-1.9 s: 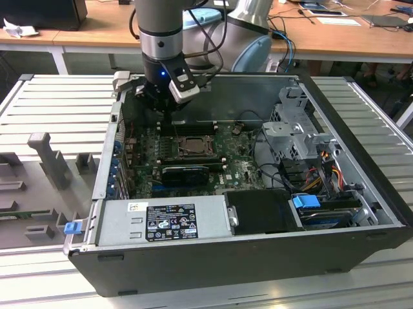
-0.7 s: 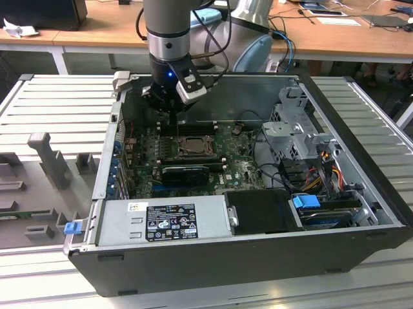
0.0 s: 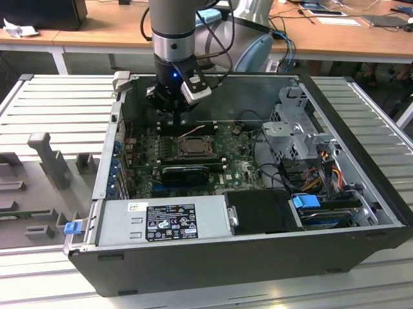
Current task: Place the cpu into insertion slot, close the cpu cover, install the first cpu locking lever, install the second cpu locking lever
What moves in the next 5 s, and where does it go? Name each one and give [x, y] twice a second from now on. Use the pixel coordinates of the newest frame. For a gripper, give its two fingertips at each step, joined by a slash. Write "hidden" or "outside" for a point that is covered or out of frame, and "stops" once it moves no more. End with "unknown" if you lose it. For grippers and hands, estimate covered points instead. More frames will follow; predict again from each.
gripper: [177, 131]/[177, 131] [180, 132]/[179, 132] [183, 132]/[183, 132] [183, 131]/[183, 131] [184, 134]/[184, 134] [184, 135]/[184, 135] [186, 135]/[186, 135] [190, 135]/[190, 135] stops

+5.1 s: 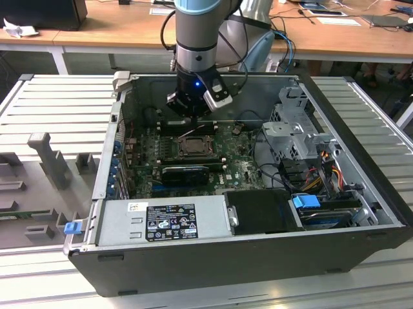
gripper: [193, 134]/[193, 134] [197, 133]/[197, 133] [199, 135]/[199, 135] [200, 137]/[200, 137] [201, 138]/[201, 138] [201, 139]/[201, 139] stops

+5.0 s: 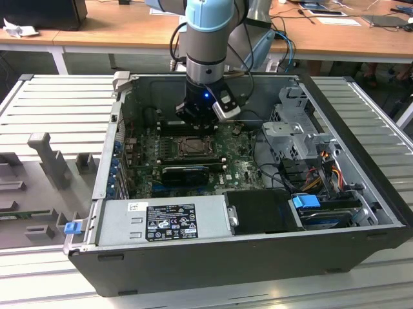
gripper: [202, 142]/[201, 142] [201, 141]/[201, 141] [202, 139]/[201, 139] [202, 138]/[202, 138] [202, 139]/[202, 139] [202, 139]/[202, 139] [202, 140]/[202, 140] [203, 136]/[203, 136] [203, 129]/[203, 129] [204, 132]/[203, 132] [205, 142]/[205, 142]

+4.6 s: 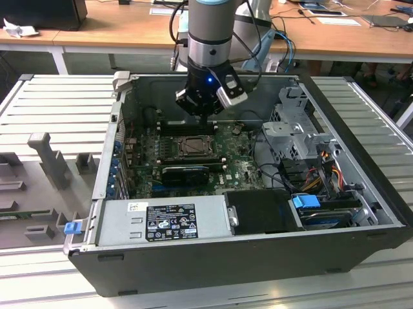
gripper: [204, 133]/[204, 133] [205, 144]/[205, 144] [205, 150]/[204, 150] [204, 153]/[204, 153] [204, 157]/[203, 157] [195, 159]/[195, 159] [192, 161]/[192, 161] [187, 162]/[187, 162] [187, 164]/[187, 164] [186, 167]/[186, 167] [183, 166]/[183, 166]

